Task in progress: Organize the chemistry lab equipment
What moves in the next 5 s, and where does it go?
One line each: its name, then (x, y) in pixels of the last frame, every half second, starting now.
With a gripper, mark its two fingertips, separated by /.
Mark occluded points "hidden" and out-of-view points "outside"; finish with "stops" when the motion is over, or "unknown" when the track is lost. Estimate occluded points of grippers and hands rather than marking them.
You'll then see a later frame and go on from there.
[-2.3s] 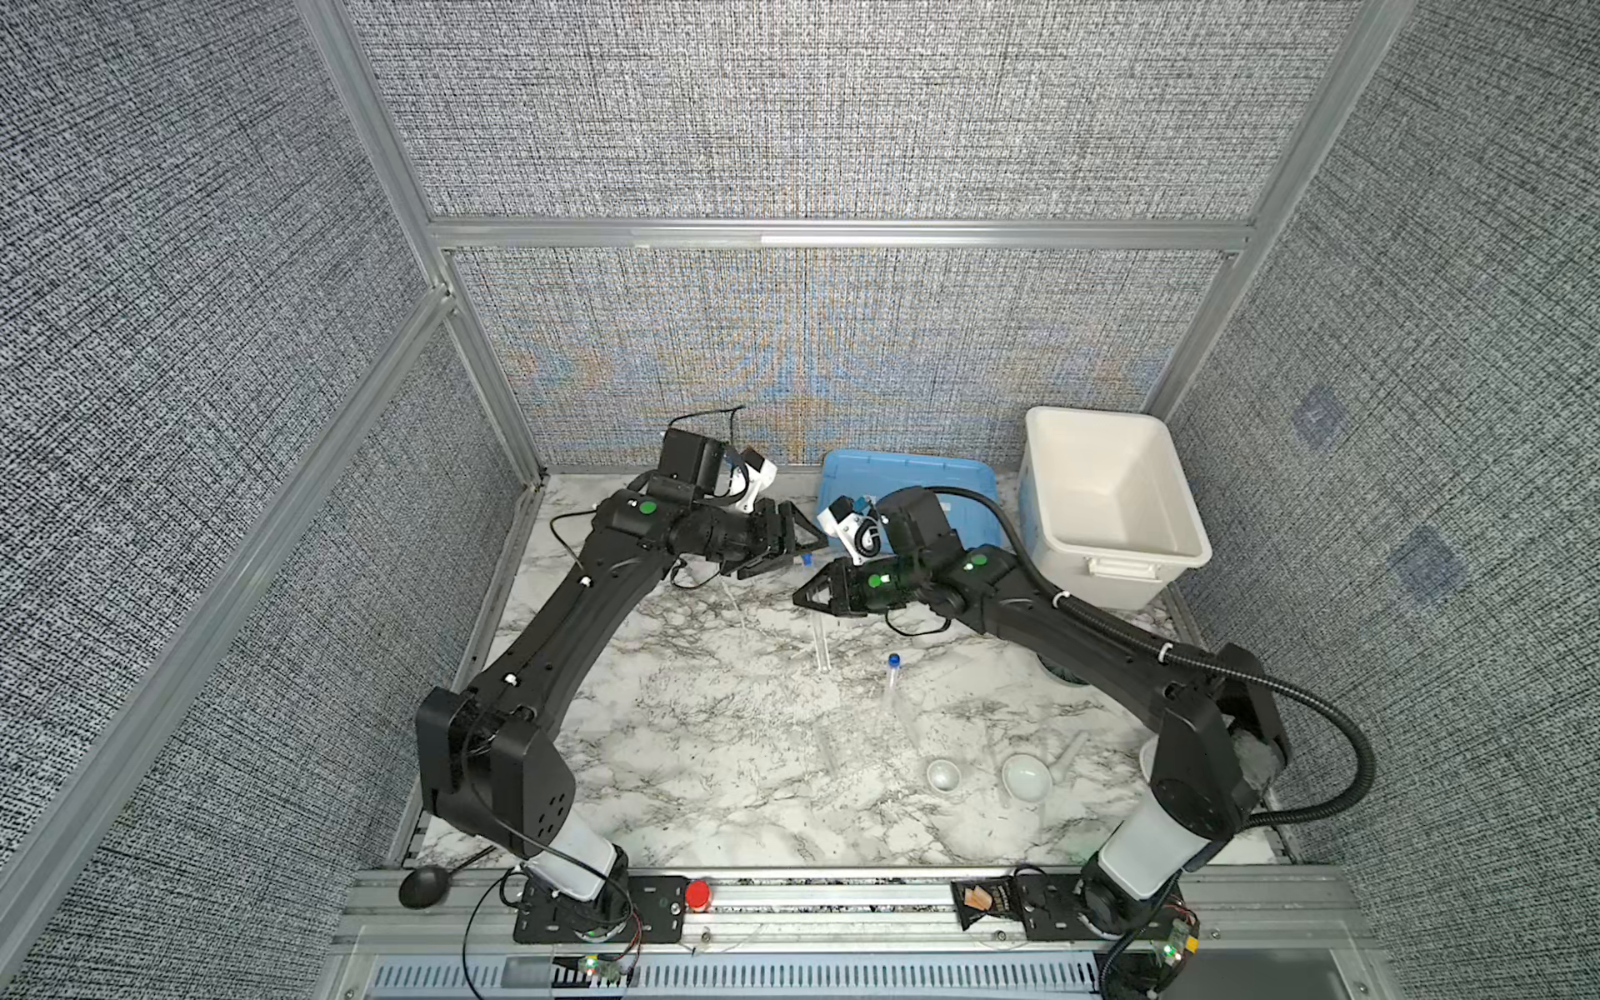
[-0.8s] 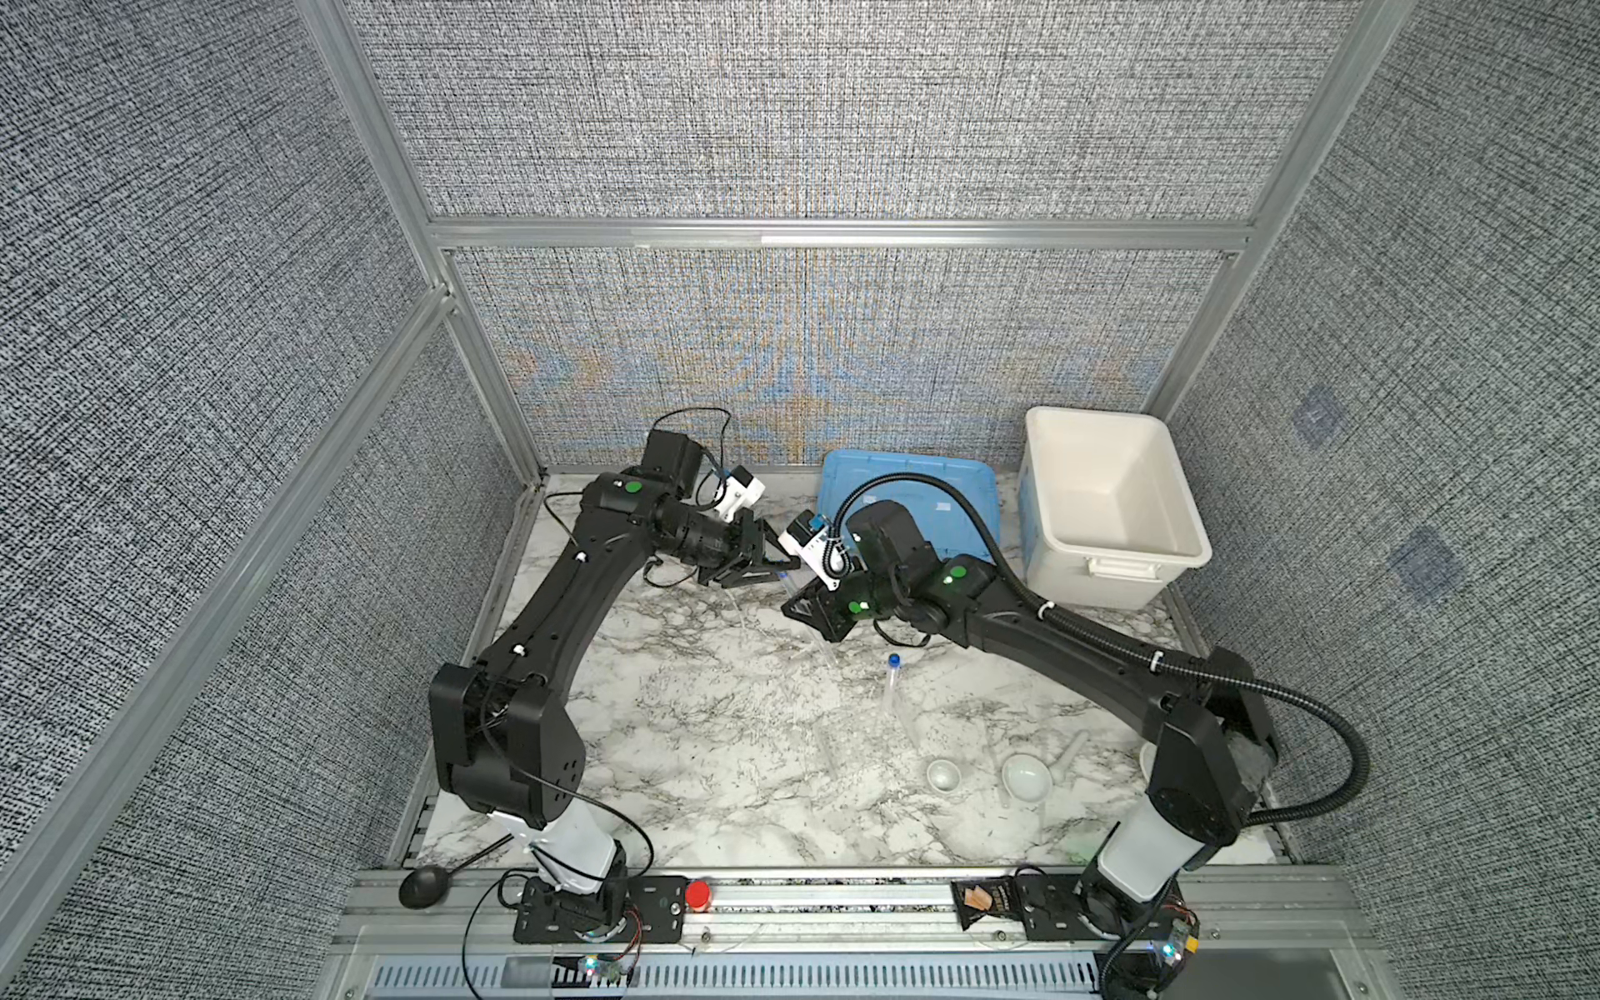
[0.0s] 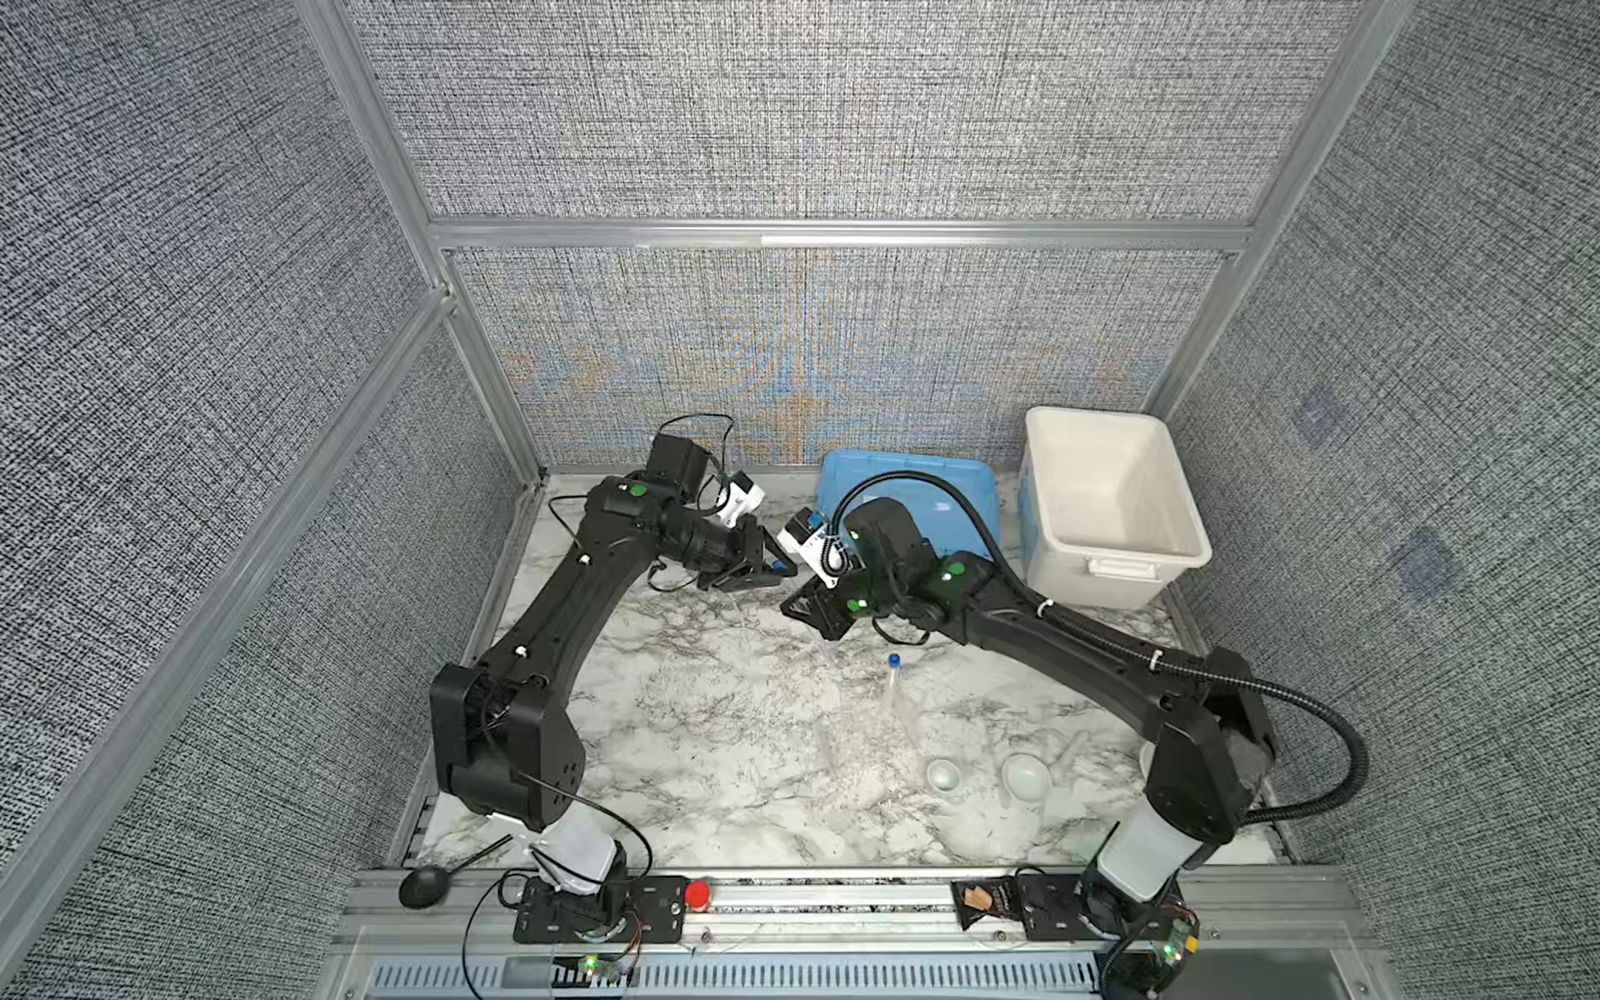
robot's left gripper: (781, 579)/(796, 571) (786, 578)/(793, 575) (780, 588)/(787, 585) (801, 626)/(809, 627) (824, 648)/(831, 652) stops
robot's right gripper: (782, 608)/(788, 603) (782, 611)/(788, 606) (794, 620)/(813, 595) (887, 586)/(928, 546) (938, 543)/(1002, 514) (942, 538)/(1009, 511) stops

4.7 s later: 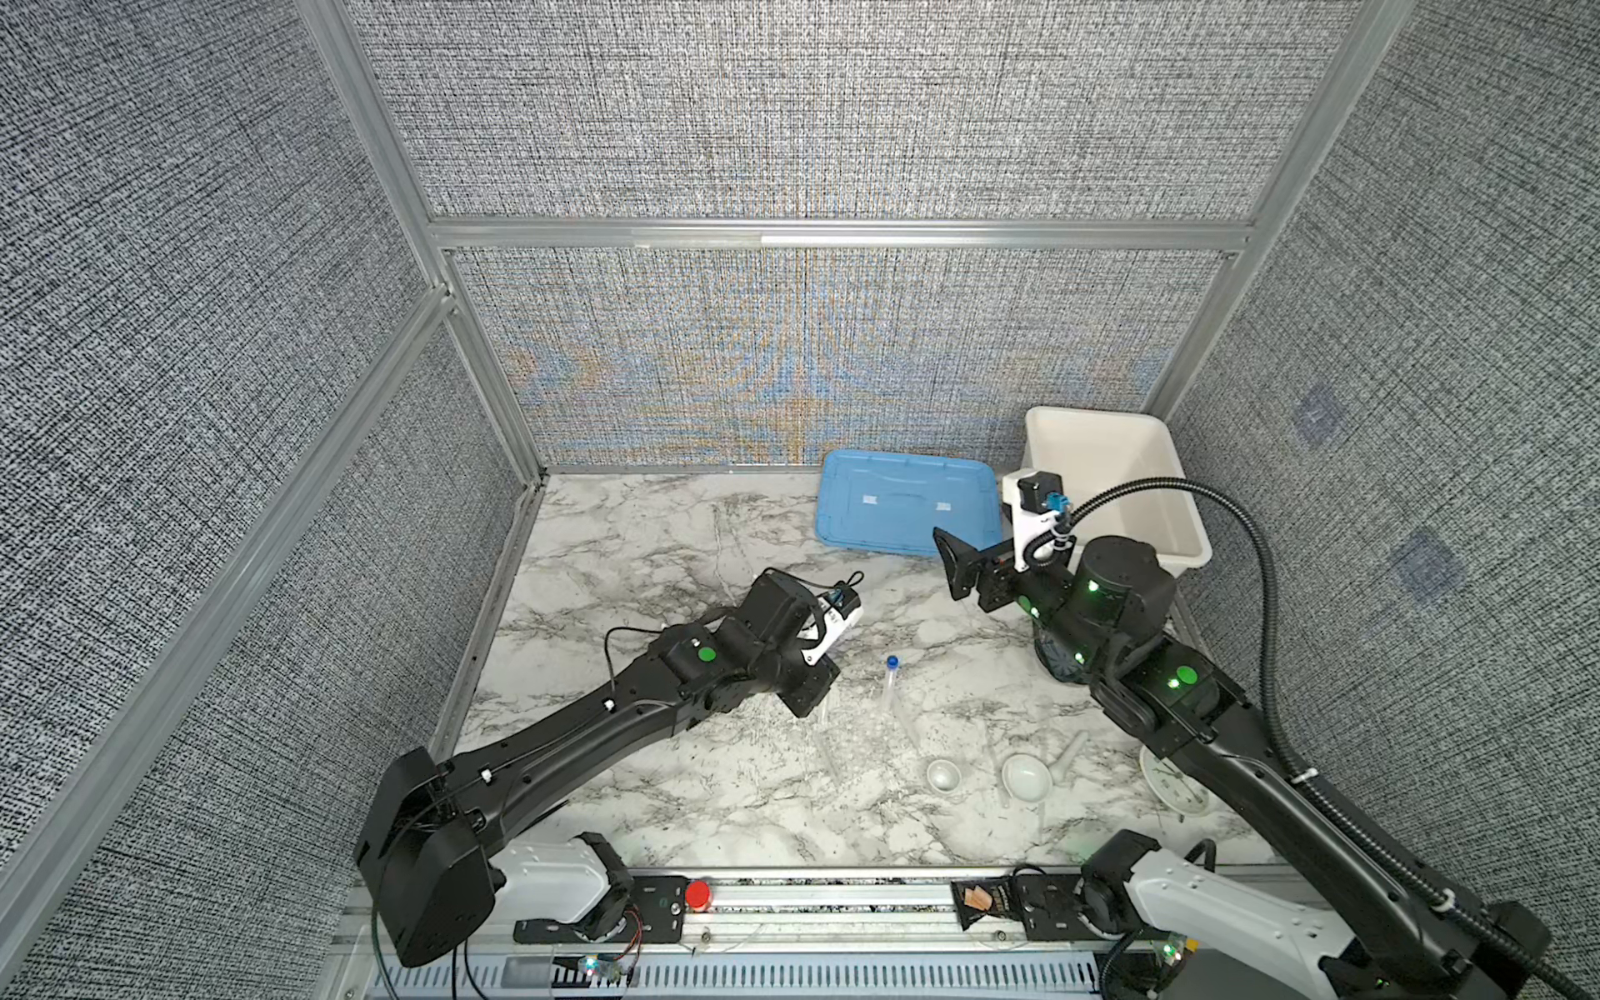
robot's left gripper: (829, 665)/(835, 671) (827, 666)/(834, 673) (834, 669)/(840, 676) (826, 676)/(832, 683) (820, 688)/(827, 694) (826, 688)/(832, 695) (812, 677)/(834, 703) (775, 617)/(810, 641) (716, 590)/(770, 596) (694, 618)/(748, 607) (681, 629)/(733, 612)
robot's right gripper: (936, 529)/(1002, 504) (936, 530)/(1002, 505) (936, 530)/(1002, 506) (935, 539)/(1000, 515) (937, 538)/(1002, 515) (939, 535)/(1005, 511) (938, 527)/(1004, 507) (907, 565)/(965, 543) (930, 591)/(985, 586) (928, 667)/(961, 666) (906, 715)/(923, 715)

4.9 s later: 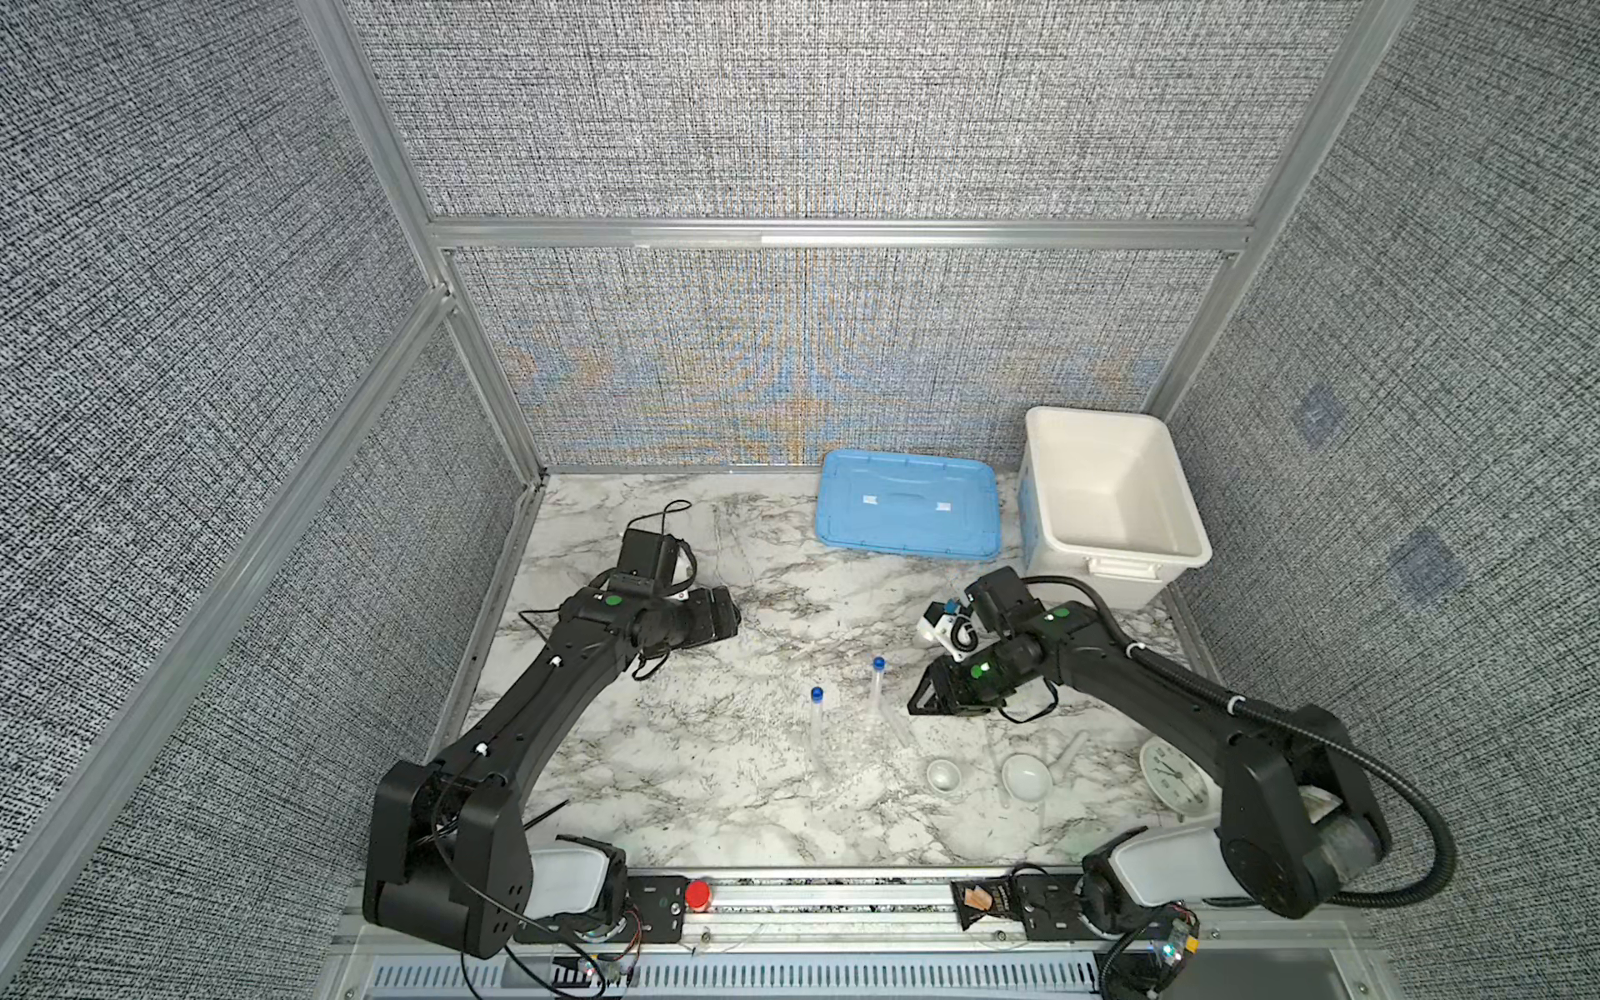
blue-capped test tube: (877, 680) (874, 682) (870, 685) (845, 699) (825, 710) (825, 710) (814, 720) (803, 732) stops
blue-capped test tube: (817, 710) (814, 711) (810, 712) (782, 732) (760, 748) (760, 748) (748, 753) (734, 760) stops
robot's left gripper: (684, 632)/(736, 616) (674, 631)/(726, 612) (666, 630)/(718, 610) (659, 634)/(711, 613) (654, 637)/(707, 617) (652, 639)/(704, 618) (648, 641)/(701, 620) (648, 644)/(701, 622) (646, 638)/(698, 615) (647, 606)/(700, 585) (640, 588)/(694, 570)
robot's right gripper: (909, 710)/(926, 710) (896, 723)/(907, 723) (886, 726)/(891, 726) (853, 744)/(857, 743) (842, 740)/(849, 739) (856, 729)/(858, 728) (837, 755)/(838, 754) (831, 766)/(832, 765) (827, 782)/(828, 782) (843, 730)/(850, 727) (894, 610)/(912, 606)

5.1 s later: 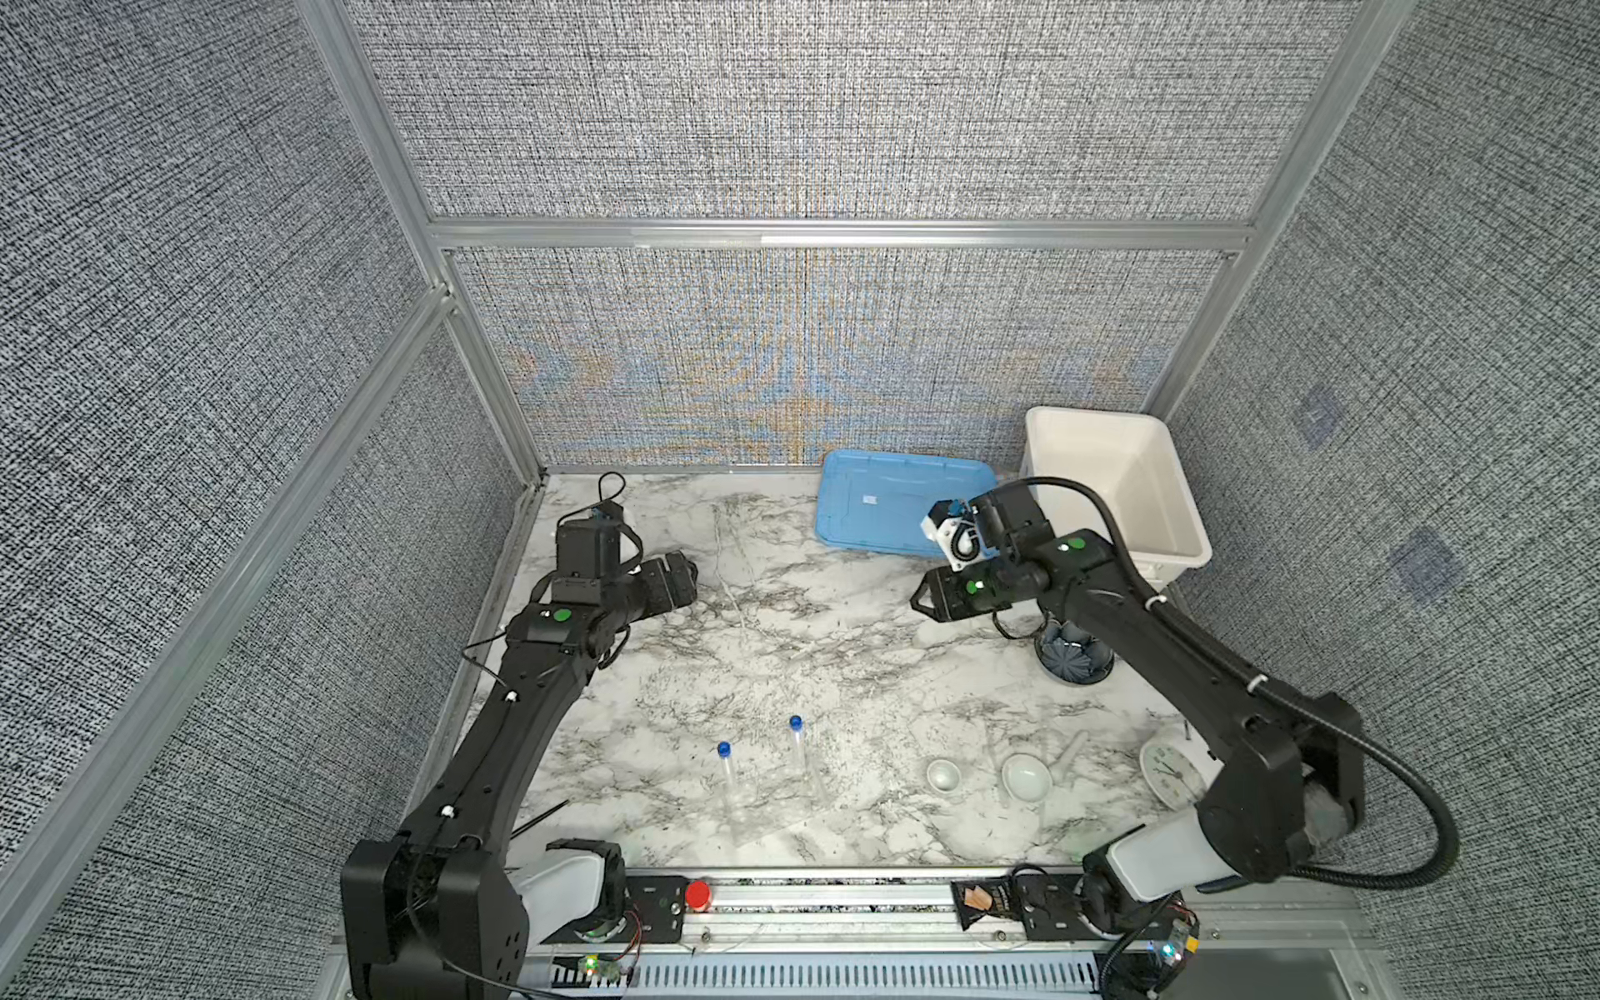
blue plastic lid: (908, 505) (908, 505) (908, 505) (908, 505) (908, 505) (892, 510) (839, 520) (834, 521) (830, 522) (830, 522) (817, 527)
robot's left gripper: (638, 586)/(693, 569) (643, 592)/(697, 575) (706, 562)/(750, 547) (698, 543)/(742, 525) (639, 573)/(691, 551) (621, 586)/(675, 561) (615, 599)/(664, 569) (645, 578)/(687, 553) (695, 553)/(732, 546) (702, 561)/(737, 557) (692, 566)/(720, 561)
robot's right gripper: (912, 604)/(933, 600) (975, 618)/(1014, 617) (974, 544)/(1008, 547) (846, 511)/(877, 511) (799, 523)/(831, 527) (778, 529)/(807, 536) (709, 566)/(731, 572) (761, 523)/(785, 528) (979, 464)/(1018, 475) (1044, 484)/(1088, 498) (1047, 492)/(1087, 503)

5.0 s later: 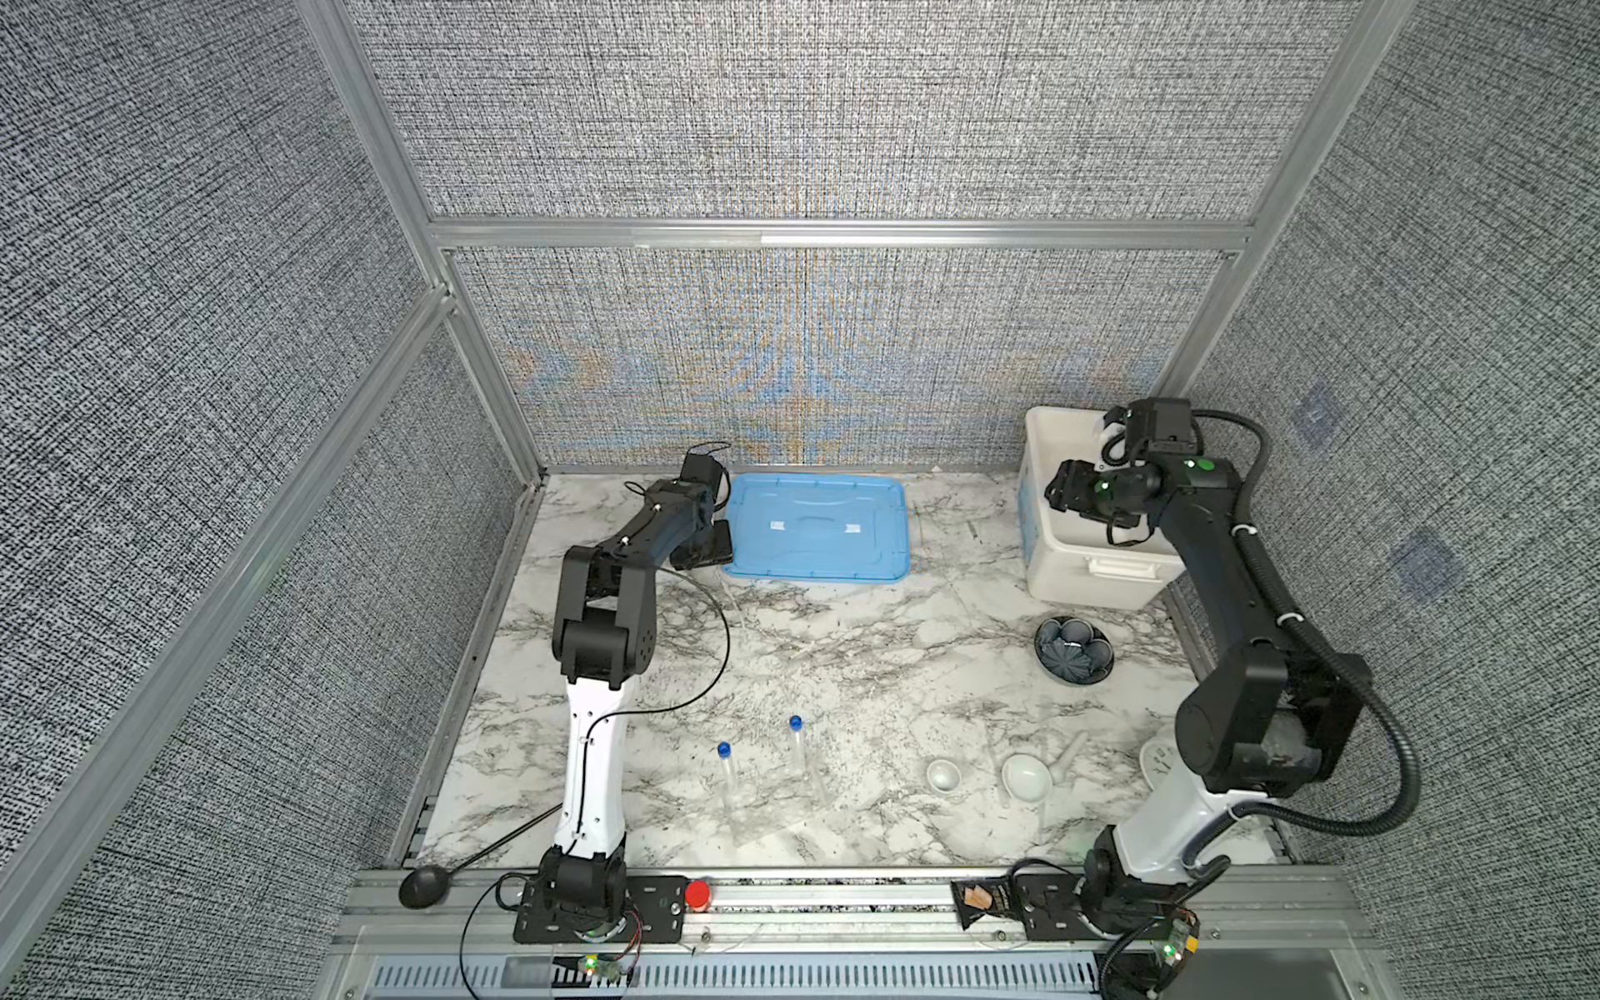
blue plastic lid: (817, 527) (757, 552) (729, 569) (728, 570) (728, 570) (728, 570) (723, 570) (703, 575) (683, 580) stops
white plastic bin: (1108, 505) (1108, 505) (1108, 505) (1066, 508) (1022, 512) (977, 515) (910, 532) (885, 535) (871, 537) stops
robot's left gripper: (692, 565)/(720, 561) (637, 619)/(663, 611) (615, 634)/(645, 616) (605, 587)/(636, 565) (613, 599)/(644, 577) (617, 596)/(647, 575) (629, 593)/(657, 571) (631, 594)/(659, 572) (630, 592)/(659, 569) (622, 597)/(652, 576) (614, 594)/(644, 574)
robot's right gripper: (1047, 492)/(1087, 503) (1013, 505)/(1040, 507) (1001, 509)/(1033, 508) (1020, 503)/(1054, 504) (1001, 519)/(1013, 517) (941, 548)/(951, 545) (884, 577)/(892, 573) (856, 582)/(864, 578) (854, 577)/(874, 564) (969, 656)/(1001, 654) (948, 767)/(978, 770)

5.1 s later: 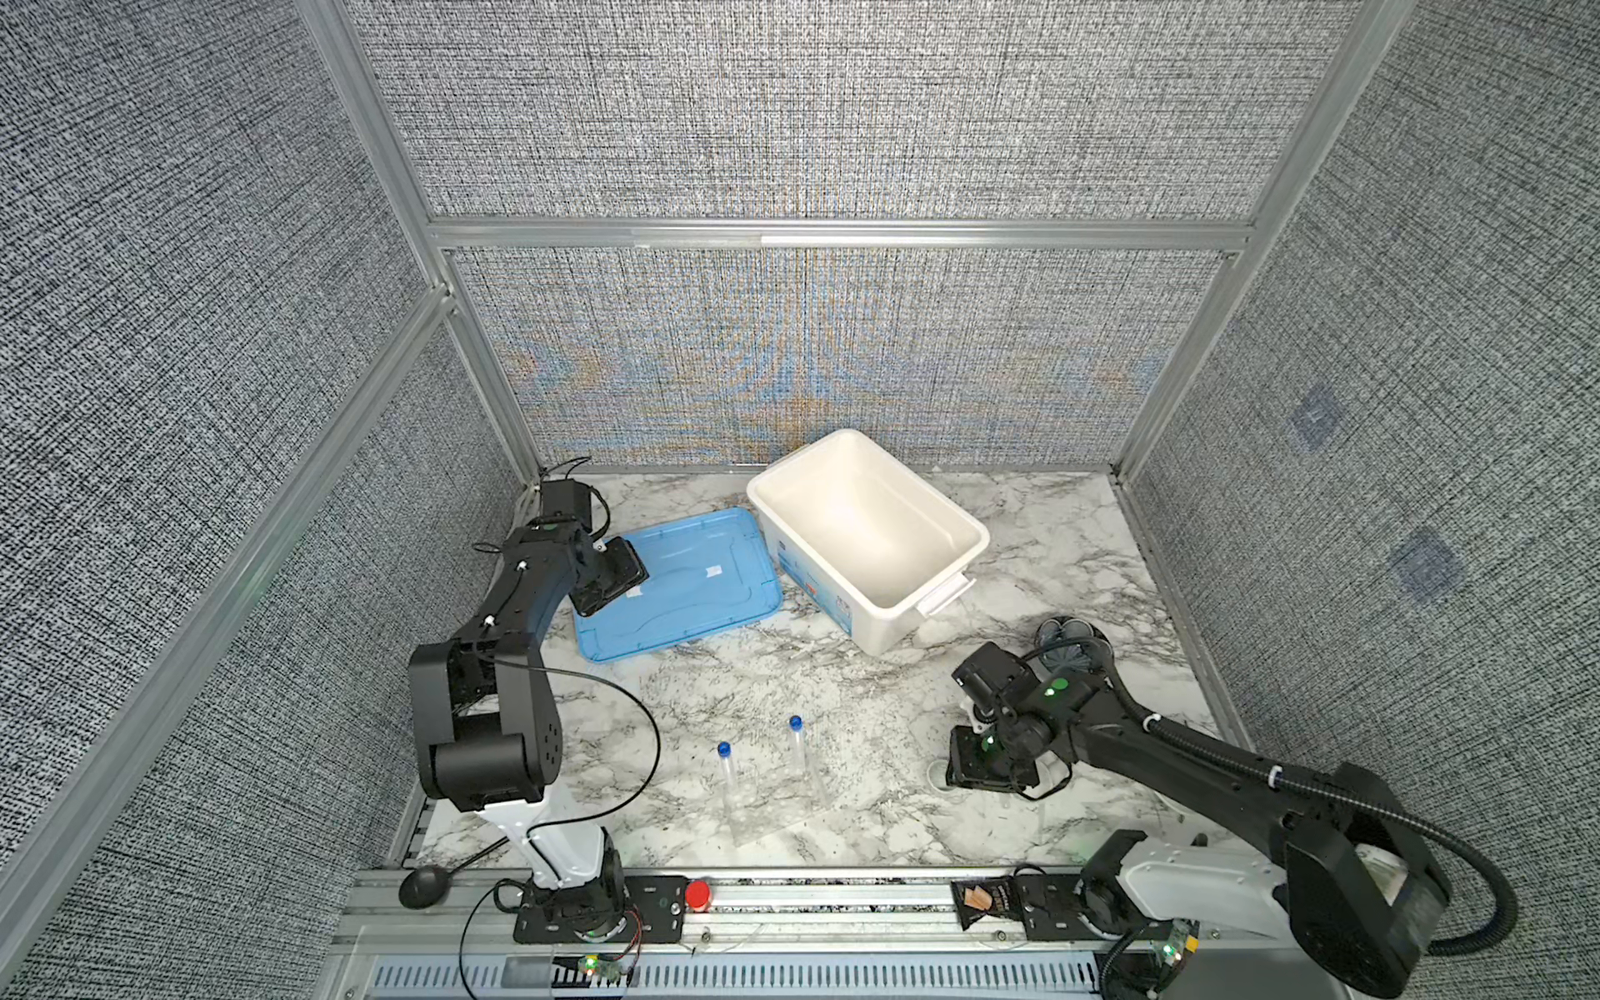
small white crucible: (943, 775) (943, 760) (945, 727) (929, 575) (878, 545) (880, 582) hidden hidden hidden hidden hidden
robot's right gripper: (947, 781)/(974, 784) (946, 780)/(951, 781) (954, 726)/(958, 726) (937, 561)/(941, 560) (891, 535)/(893, 534) (890, 581)/(892, 580) (886, 607)/(887, 606) (878, 584)/(889, 572) (943, 556)/(975, 545) (1004, 689)/(1063, 709) (1006, 768)/(1066, 813)

